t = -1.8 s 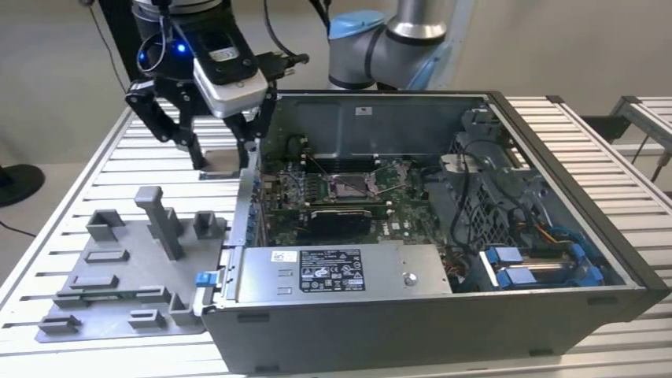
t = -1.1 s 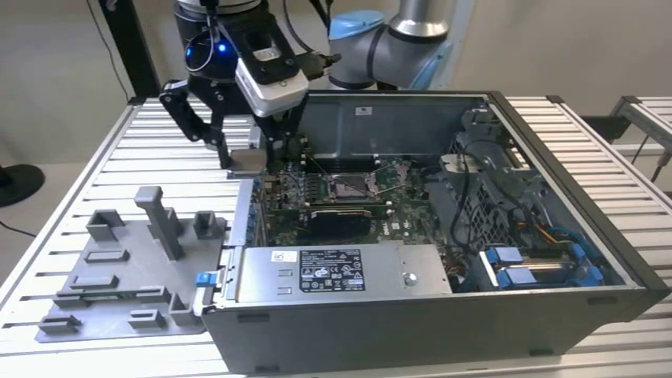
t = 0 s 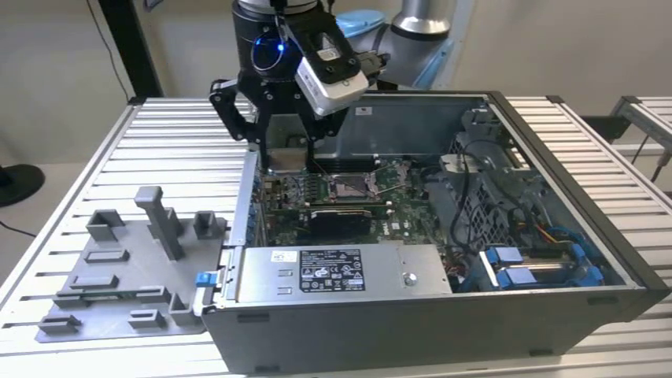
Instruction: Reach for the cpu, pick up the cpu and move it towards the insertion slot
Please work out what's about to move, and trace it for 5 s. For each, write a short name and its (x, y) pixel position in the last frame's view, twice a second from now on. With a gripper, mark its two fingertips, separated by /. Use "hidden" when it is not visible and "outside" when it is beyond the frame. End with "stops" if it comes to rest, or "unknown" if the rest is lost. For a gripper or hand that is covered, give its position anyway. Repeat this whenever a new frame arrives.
square silver CPU: (288, 161) (302, 161) (317, 160) (331, 160) (346, 159) (360, 159) (375, 159) (379, 159) (383, 159) (386, 159) (390, 159)
gripper: (286, 163)/(286, 163) (301, 163)/(301, 163) (313, 163)/(313, 163) (327, 163)/(327, 163) (342, 163)/(342, 163) (357, 162)/(357, 162) (369, 162)/(369, 162) (376, 162)/(376, 162) (379, 162)/(379, 162) (381, 162)/(381, 162) (386, 162)/(386, 162)

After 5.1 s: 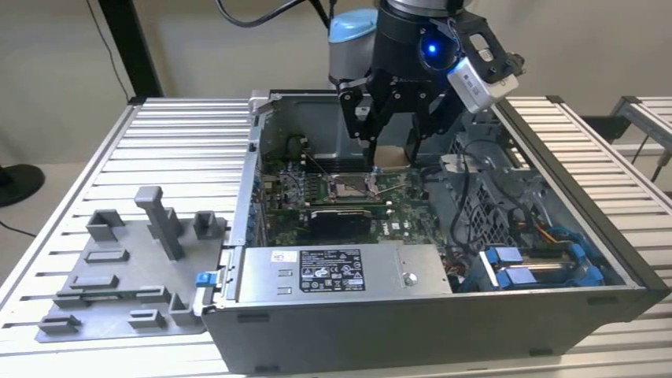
square silver CPU: (391, 159) (390, 156) (390, 149) (388, 144) (387, 140) (386, 140) (386, 140) (385, 136) (385, 133) (384, 129) (383, 127)
gripper: (386, 162)/(386, 162) (386, 160)/(386, 160) (385, 153)/(385, 153) (384, 147)/(384, 147) (383, 144)/(383, 144) (383, 143)/(383, 143) (383, 143)/(383, 143) (382, 141)/(382, 141) (381, 137)/(381, 137) (380, 133)/(380, 133) (379, 130)/(379, 130)

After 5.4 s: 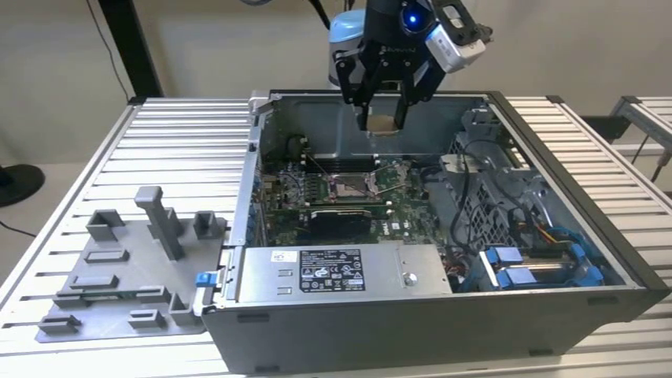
square silver CPU: (382, 125) (382, 124) (382, 124) (382, 123) (382, 123) (381, 122) (381, 122) (379, 120) (377, 119) (375, 116) (373, 113)
gripper: (378, 128)/(378, 128) (378, 127)/(378, 127) (378, 127)/(378, 127) (378, 126)/(378, 126) (377, 126)/(377, 126) (377, 125)/(377, 125) (378, 124)/(378, 124) (375, 120)/(375, 120) stops

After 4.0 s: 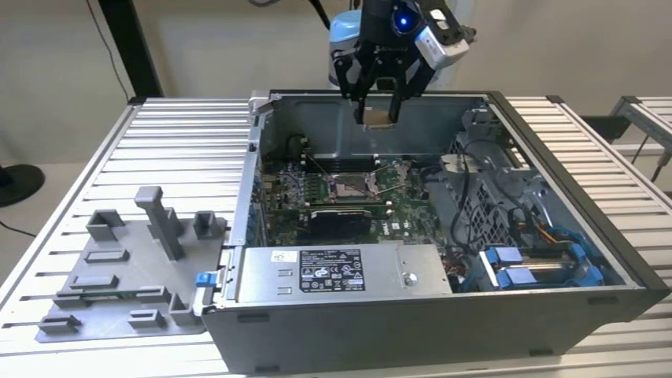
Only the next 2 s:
square silver CPU: (377, 119) (375, 116) (373, 113) (371, 110) (369, 108)
gripper: (374, 121)/(374, 121) (373, 120)/(373, 120) (372, 116)/(372, 116) (370, 111)/(370, 111) (367, 109)/(367, 109)

